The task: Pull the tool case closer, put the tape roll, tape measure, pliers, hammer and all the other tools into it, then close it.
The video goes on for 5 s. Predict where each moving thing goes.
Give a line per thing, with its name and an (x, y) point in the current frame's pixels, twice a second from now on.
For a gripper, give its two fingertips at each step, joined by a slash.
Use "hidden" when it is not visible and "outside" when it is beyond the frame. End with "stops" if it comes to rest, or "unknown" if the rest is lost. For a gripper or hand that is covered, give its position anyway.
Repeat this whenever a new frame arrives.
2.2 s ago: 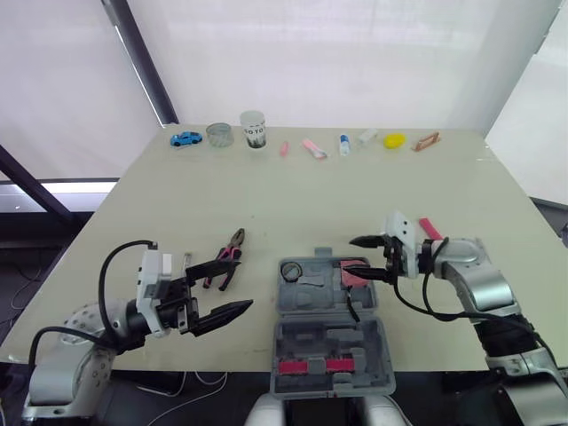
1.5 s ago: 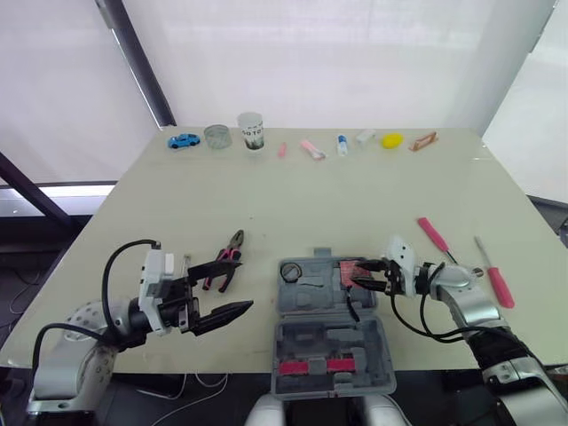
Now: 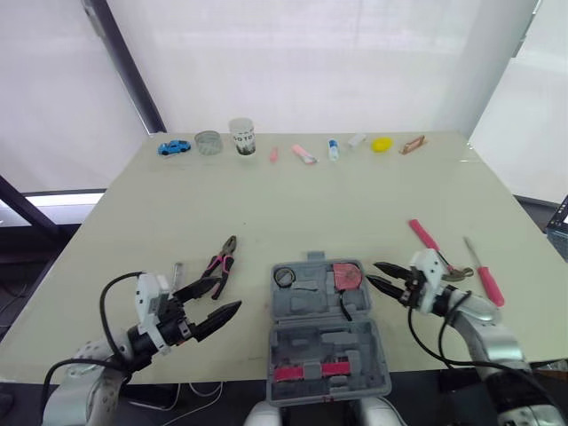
pink and black pliers: (225, 262) (225, 262) (225, 262) (225, 262) (225, 262) (223, 266) (217, 280) (235, 274) (255, 276) (259, 274) (274, 280)
left gripper: (221, 279)/(241, 302) (152, 324)/(182, 333) (154, 305)/(186, 314) (186, 285)/(215, 289) (212, 268)/(238, 268) (214, 269)/(234, 271) (213, 275)/(228, 284) (242, 264)/(249, 287) (265, 264)/(264, 291) (270, 263)/(269, 290) (274, 254)/(275, 292)
right gripper: (374, 264)/(366, 276) (477, 297)/(453, 319) (471, 289)/(452, 316) (426, 262)/(414, 297) (389, 240)/(384, 283) (387, 241)/(380, 284) (373, 239)/(365, 282) (321, 236)/(312, 276) (286, 253)/(280, 293) (280, 261)/(275, 285) (295, 273)/(293, 286)

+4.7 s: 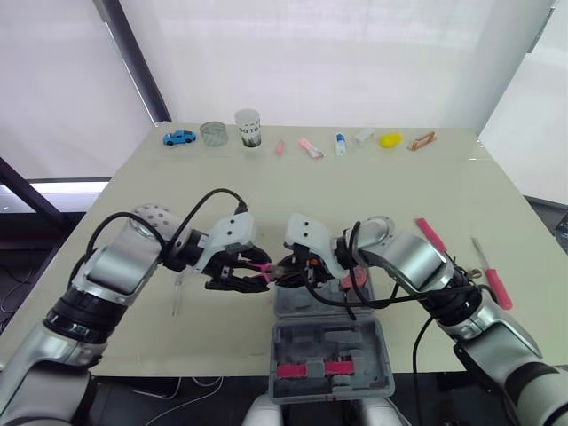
grey tool case: (330, 327) (330, 327) (330, 326) (329, 325) (326, 325) (320, 326) (318, 328) stops
pink and black pliers: (260, 273) (283, 284) (296, 288) (308, 293) (310, 295) (305, 296) (304, 299) (303, 304) (307, 303) stops
left gripper: (271, 262)/(269, 288) (276, 248)/(279, 294) (248, 263)/(252, 306) (220, 278)/(226, 317) (210, 285)/(218, 323) (213, 286)/(223, 324) (216, 287)/(226, 323) (217, 288)/(229, 323) (197, 295)/(221, 313) (154, 318)/(187, 322) (149, 322)/(181, 327)
right gripper: (278, 266)/(275, 281) (306, 278)/(304, 289) (318, 282)/(317, 293) (330, 286)/(329, 296) (328, 285)/(327, 295) (316, 280)/(316, 290) (313, 284)/(314, 293) (312, 291)/(314, 298) (341, 285)/(342, 289) (448, 303)/(426, 319) (483, 305)/(453, 321)

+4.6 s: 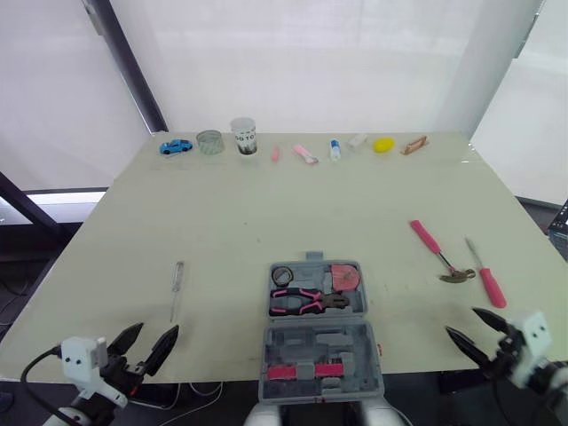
grey tool case: (320, 331) (320, 331) (320, 331) (323, 328) (323, 322) (322, 304) (321, 289) (327, 288) (332, 290) stops
pink and black pliers: (308, 303) (308, 303) (308, 303) (312, 300) (314, 296) (311, 280) (311, 266) (317, 265) (322, 266) stops
pink tape measure: (345, 277) (345, 277) (345, 277) (351, 276) (352, 273) (345, 258) (344, 247) (350, 246) (356, 248) stops
left gripper: (144, 323)/(178, 325) (151, 322)/(182, 328) (233, 315)/(233, 319) (270, 315)/(271, 319) (277, 310)/(277, 313) (279, 296)/(279, 299) (280, 281)/(280, 284) (286, 280)/(286, 282) (291, 280)/(291, 283) (293, 280)/(293, 283) (241, 293)/(252, 298)
right gripper: (472, 308)/(446, 327) (485, 304)/(454, 319) (400, 304)/(399, 308) (381, 318)/(380, 321) (369, 313)/(369, 315) (361, 292)/(361, 294) (358, 278)/(358, 280) (364, 278)/(364, 280) (370, 281)/(370, 284) (372, 282)/(372, 285) (409, 288)/(401, 297)

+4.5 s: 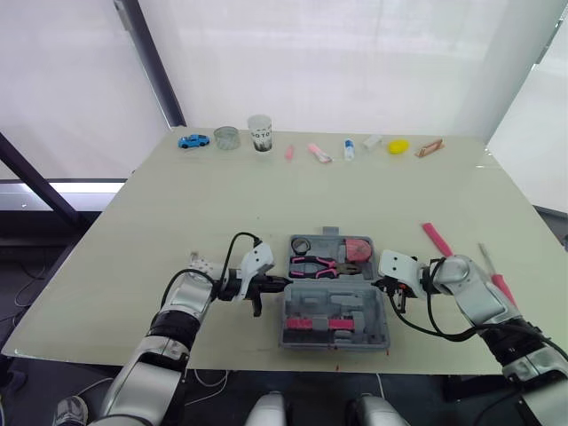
clear tester screwdriver: (178, 288) (178, 288) (178, 288) (178, 288) (178, 288) (178, 288) (197, 288) (215, 289) (219, 291) stops
left gripper: (293, 280)/(293, 283) (241, 293)/(252, 298) (190, 306)/(211, 312) (138, 319)/(170, 327) (156, 302)/(187, 304) (173, 286)/(204, 281) (192, 285)/(214, 282) (212, 284)/(224, 283) (201, 280)/(229, 283) (199, 263)/(217, 287) (213, 245)/(221, 278)
right gripper: (372, 282)/(372, 285) (409, 288)/(401, 297) (446, 293)/(431, 310) (483, 299)/(461, 322) (418, 278)/(407, 315) (354, 256)/(353, 308) (359, 258)/(359, 310) (364, 259)/(365, 311) (368, 246)/(366, 296) (371, 238)/(368, 285) (375, 236)/(372, 282)

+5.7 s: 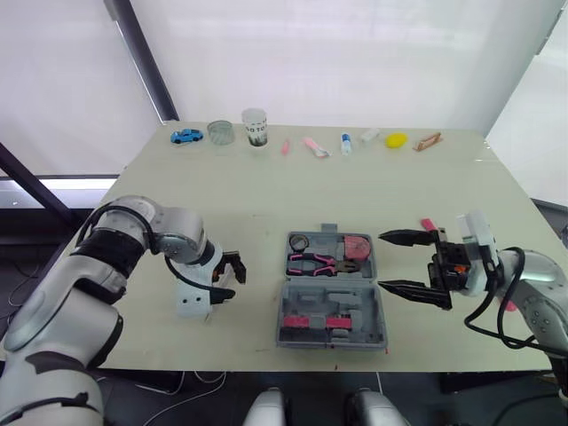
clear tester screwdriver: (219, 292) (213, 284) (207, 276) (190, 283) (211, 285) (221, 283) (226, 284) (231, 285) (232, 285) (237, 284) (268, 280)
left gripper: (212, 282)/(234, 294) (207, 279)/(223, 286) (202, 276)/(211, 278) (190, 282)/(192, 286) (212, 285)/(213, 291) (222, 283)/(224, 288) (228, 277)/(234, 279) (228, 279)/(240, 278) (222, 292)/(234, 293) (231, 289)/(238, 292) (264, 282)/(268, 286)
right gripper: (378, 236)/(377, 282) (378, 236)/(377, 282) (378, 236)/(376, 282) (375, 237)/(373, 283) (375, 241)/(374, 289) (376, 245)/(375, 294) (381, 245)/(380, 294) (386, 241)/(386, 292) (385, 237)/(387, 287) (386, 237)/(388, 286) (394, 244)/(395, 293)

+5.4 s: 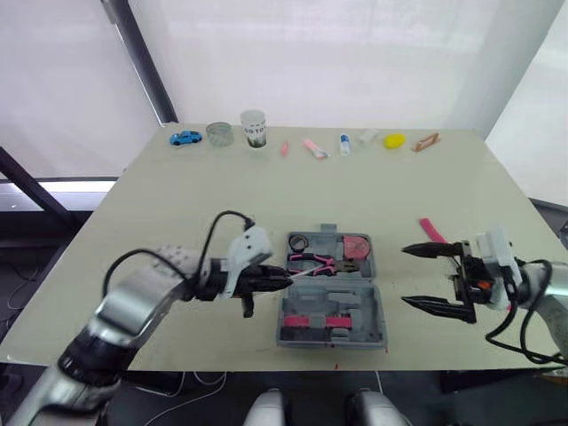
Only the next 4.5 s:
clear tester screwdriver: (293, 277) (313, 283) (318, 286) (319, 289) stops
left gripper: (291, 275)/(293, 282) (317, 281)/(318, 286) (321, 285)/(323, 291) (322, 283)/(324, 291) (327, 265)/(327, 288) (326, 278)/(327, 284) (316, 282)/(316, 285) (286, 263)/(288, 269) (224, 293)/(242, 304) (186, 311)/(215, 325)
right gripper: (401, 249)/(401, 298) (420, 261)/(415, 308) (424, 267)/(417, 314) (426, 265)/(418, 312) (424, 266)/(416, 312) (424, 263)/(416, 310) (423, 260)/(413, 305) (427, 257)/(406, 290) (475, 288)/(447, 314) (503, 307)/(471, 328)

